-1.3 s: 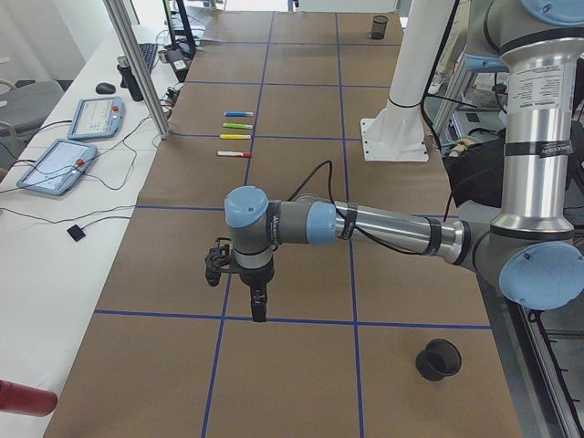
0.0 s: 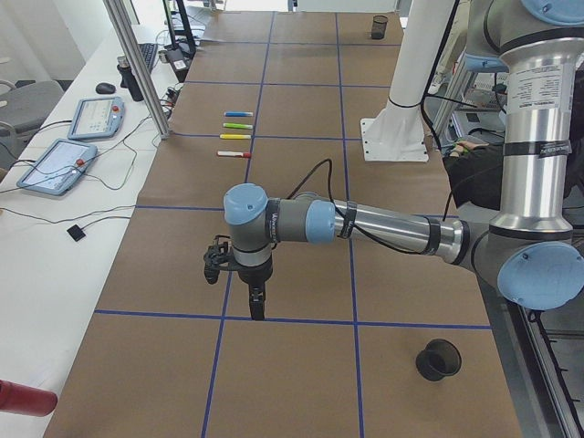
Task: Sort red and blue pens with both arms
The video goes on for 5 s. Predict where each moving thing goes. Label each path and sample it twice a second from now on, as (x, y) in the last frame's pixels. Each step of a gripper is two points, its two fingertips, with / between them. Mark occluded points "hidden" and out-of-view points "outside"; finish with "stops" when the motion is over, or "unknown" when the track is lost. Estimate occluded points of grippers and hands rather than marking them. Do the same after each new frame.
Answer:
robot's left gripper: (259, 317)/(260, 286) (252, 299)/(254, 269) (224, 264)/(233, 236) (208, 216)/(221, 194) (209, 181)/(220, 163) (217, 156)/(225, 141) (229, 153)/(234, 138) (236, 157)/(240, 144) (237, 159)/(240, 147) stops
robot's right gripper: (296, 9)/(300, 1) (293, 8)/(296, 0) (286, 14)/(286, 6) (276, 21)/(275, 13) (275, 21)/(274, 14) (264, 28)/(263, 21) (251, 45)/(252, 37) (249, 62)/(251, 54) (247, 67)/(249, 59) stops

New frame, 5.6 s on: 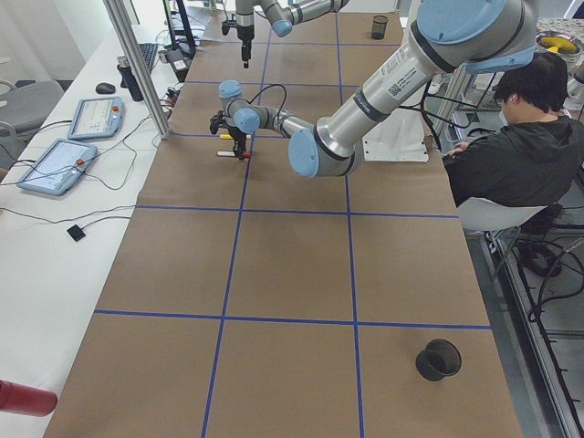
white marker with red cap: (234, 154) (234, 154) (233, 154) (226, 147) (218, 145) (210, 153) (209, 156) (208, 159) stops
robot's left gripper: (242, 160)/(244, 152) (242, 161)/(244, 154) (242, 156)/(243, 153) (235, 148)/(236, 146) (228, 146)/(228, 143) (221, 157)/(221, 154) (218, 164)/(219, 161) stops
robot's right gripper: (247, 69)/(249, 60) (247, 69)/(249, 60) (247, 69)/(249, 60) (246, 68)/(248, 60) (243, 77)/(246, 68) (242, 96)/(245, 86) (242, 110)/(244, 99) (242, 115)/(244, 104) (244, 117)/(245, 107) stops

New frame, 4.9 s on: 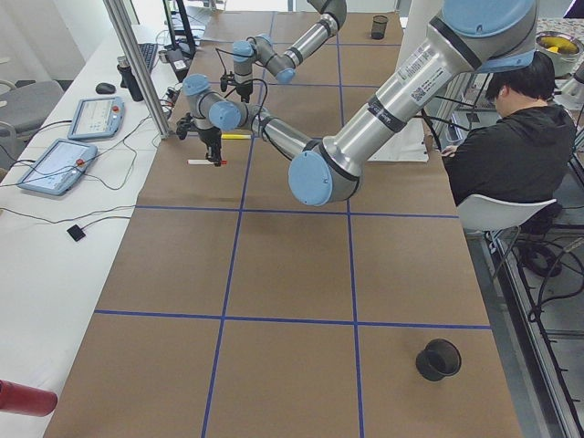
white marker with red cap: (207, 162) (207, 162) (207, 162) (206, 162) (211, 169) (216, 177) (223, 189) (235, 217) (241, 226) (243, 215) (242, 207)
blue marker: hidden hidden hidden (235, 100) (247, 76) (261, 50) (277, 26) (306, 15) (333, 7) (359, 3) (372, 3)
robot's left gripper: (218, 166)/(219, 163) (218, 166)/(219, 163) (218, 166)/(219, 163) (218, 166)/(219, 163) (217, 170)/(218, 166) (220, 178)/(221, 175) (235, 194)/(237, 191) (252, 231)/(253, 227) (256, 234)/(258, 229) (258, 222)/(260, 218) (255, 213)/(257, 209)
robot's right gripper: (245, 118)/(246, 111) (246, 119)/(247, 113) (247, 117)/(247, 114) (240, 110)/(240, 107) (246, 84)/(245, 82) (260, 52)/(260, 50) (286, 25)/(285, 23) (313, 12)/(312, 10) (345, 5)/(344, 4) outside outside

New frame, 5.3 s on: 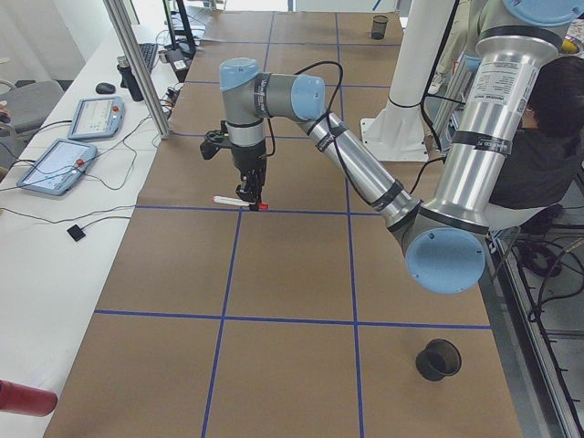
white marker with red cap: (241, 203) (241, 201) (242, 205) (242, 210) (256, 233) (290, 283) (362, 317) (434, 352) (458, 352) (464, 347) hidden
blue marker: (378, 3) (383, 5) (382, 12) (381, 20) (381, 25) stops
robot's left gripper: (255, 210)/(257, 206) (254, 209)/(257, 205) (253, 207)/(256, 203) (252, 208)/(255, 204) (266, 235)/(267, 231) (314, 289)/(313, 284) (392, 333)/(389, 327) (454, 359)/(448, 353) (474, 339)/(469, 334) (480, 336)/(474, 331) (474, 331)/(468, 326)
robot's right gripper: outside (391, 1)/outside (389, 2)/outside (376, 0)/outside outside (312, 1)/outside (297, 4)/outside (295, 5)/outside stops

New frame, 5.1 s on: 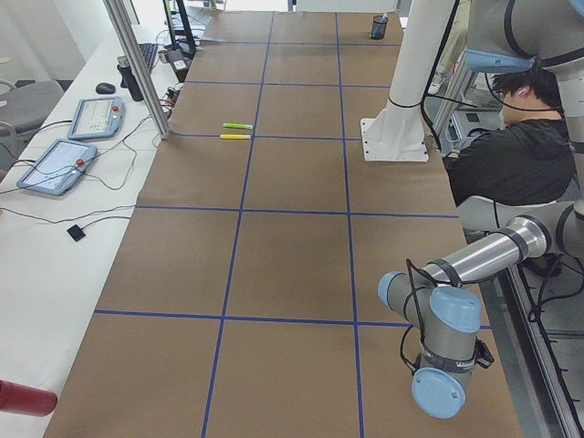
robot's left gripper: (472, 330)/(466, 325) (469, 328)/(463, 324) (472, 332)/(460, 324) (475, 345)/(442, 319) (415, 351)/(390, 318) (328, 343)/(317, 305) (264, 306)/(262, 272) (254, 297)/(254, 263) (251, 297)/(252, 265) (257, 308)/(257, 275) (258, 309)/(258, 276)

